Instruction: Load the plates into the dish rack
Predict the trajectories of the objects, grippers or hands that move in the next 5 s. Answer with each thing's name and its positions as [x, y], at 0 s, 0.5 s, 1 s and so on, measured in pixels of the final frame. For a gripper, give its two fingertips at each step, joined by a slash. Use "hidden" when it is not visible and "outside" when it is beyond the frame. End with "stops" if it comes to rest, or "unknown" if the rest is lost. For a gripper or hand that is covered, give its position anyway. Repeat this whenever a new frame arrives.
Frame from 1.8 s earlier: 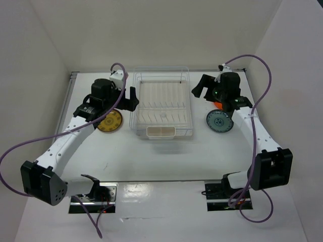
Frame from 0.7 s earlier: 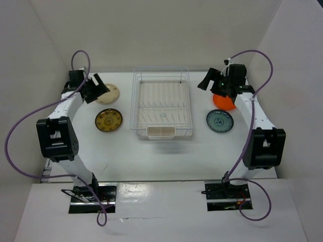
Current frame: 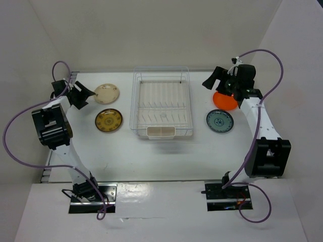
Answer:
cream plate: [107, 94] [107, 94] [108, 93] [110, 92] [104, 84] [114, 73] [126, 81] [130, 90] [130, 96] [134, 102] [137, 104]
robot's left gripper: [88, 102]/[95, 93] [91, 101]/[97, 94] [96, 99]/[100, 94] [99, 97]/[99, 97] [94, 88]/[94, 88] [95, 72]/[95, 72] [117, 67]/[117, 67] [117, 84]/[117, 84] [118, 91]/[118, 91] [124, 95]/[124, 95] [130, 99]/[130, 99]
robot's right gripper: [203, 83]/[217, 88] [203, 84]/[217, 89] [204, 85]/[217, 89] [205, 86]/[219, 92] [208, 93]/[221, 100] [221, 93]/[234, 103] [232, 95]/[245, 106] [232, 98]/[244, 108] [232, 98]/[244, 108] [234, 97]/[246, 107] [235, 97]/[247, 107]

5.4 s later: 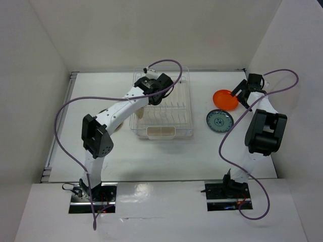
orange plate: [225, 100] [225, 100] [225, 100] [225, 100] [225, 100] [225, 99] [224, 99] [222, 96] [217, 84] [213, 67] [197, 59]
robot's left gripper: [134, 99]/[134, 99] [137, 106]/[137, 106] [134, 107]/[134, 107] [128, 104]/[142, 107] [123, 85]/[141, 84] [130, 87]/[147, 87] [131, 87]/[148, 86] [133, 86]/[150, 86] [149, 86]/[162, 87] [159, 85]/[165, 85] [162, 80]/[167, 78]
robot's right gripper: [234, 97]/[247, 107] [234, 96]/[246, 107] [234, 96]/[246, 106] [233, 97]/[246, 108] [233, 100]/[242, 111] [232, 103]/[235, 108] [231, 105]/[235, 109] [232, 103]/[232, 103] [228, 88]/[228, 88] [224, 70]/[224, 70] [212, 54]/[212, 54]

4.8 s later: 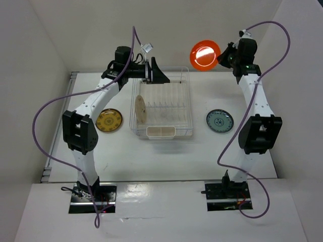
orange plate: [205, 55] [182, 65] [170, 71] [167, 73] [164, 72] [153, 84] [136, 96] [140, 101] [143, 104] [144, 108] [145, 109]
robot's left gripper: [164, 82]/[169, 81] [156, 76]/[160, 74] [158, 76]/[160, 74] [160, 76]/[160, 76] [156, 73]/[156, 73] [146, 83]/[146, 83] [129, 95]/[129, 95] [135, 100]/[135, 100] [140, 103]/[140, 103] [141, 106]/[141, 106] [141, 110]/[141, 110]
robot's right gripper: [218, 58]/[218, 58] [194, 63]/[194, 63] [184, 69]/[184, 69] [180, 72]/[180, 72] [174, 72]/[187, 73] [188, 68]/[205, 73] [195, 78]/[211, 83] [197, 82]/[212, 88] [199, 85]/[214, 91] stops

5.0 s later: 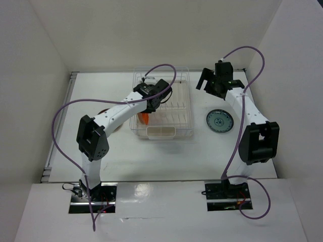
yellow patterned plate: [108, 120] [108, 120] [108, 120] [108, 120] [108, 120] [108, 120] [108, 120] [108, 120] [109, 120] [108, 108] [101, 79]
robot's left gripper: [141, 110]/[141, 110] [141, 110]/[141, 110] [137, 109]/[145, 109] [138, 97]/[152, 97] [102, 88]/[118, 83] [85, 125]/[95, 115] [89, 125]/[96, 116] [93, 128]/[99, 120] [98, 124]/[101, 119] [100, 121]/[100, 121] [86, 83]/[86, 83]
robot's right gripper: [198, 87]/[213, 93] [197, 88]/[212, 94] [196, 88]/[211, 94] [196, 89]/[211, 95] [210, 99]/[224, 107] [207, 98]/[221, 107] stops

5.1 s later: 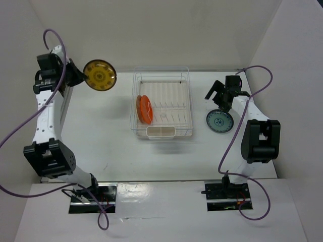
yellow patterned plate: [100, 75] [145, 82] [143, 95] [144, 98] [148, 102] [149, 105] [148, 104] [146, 103] [149, 106] [151, 110] [152, 110]
robot's left gripper: [87, 77]/[87, 77] [133, 77]/[133, 77] [137, 89]/[137, 89] [138, 91]/[138, 91] [141, 96]/[141, 96] [142, 98]/[142, 98] [140, 97]/[140, 97] [139, 96]/[139, 96] [143, 99]/[143, 99] [149, 106]/[149, 106] [147, 107]/[150, 108]

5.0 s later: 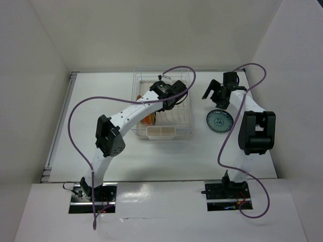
blue patterned plate: [220, 121] [220, 121] [220, 121] [220, 121] [220, 121] [220, 121] [219, 120] [217, 115] [217, 104] [215, 83] [192, 81]
robot's left gripper: [148, 107]/[149, 107] [144, 105]/[155, 108] [141, 86]/[159, 89] [157, 84]/[171, 90] [153, 87]/[164, 91] [147, 86]/[158, 90] [144, 85]/[155, 89] [144, 87]/[155, 89] [150, 89]/[158, 90] [165, 90]/[169, 87] [177, 85]/[182, 81]
robot's right gripper: [203, 98]/[216, 106] [203, 99]/[216, 107] [212, 97]/[226, 105] [222, 111]/[235, 122] [216, 130]/[226, 143] [218, 127]/[225, 139] [220, 129]/[225, 137] [225, 126]/[225, 128] [227, 115]/[227, 115] [227, 91]/[227, 91] [209, 80]/[209, 80]

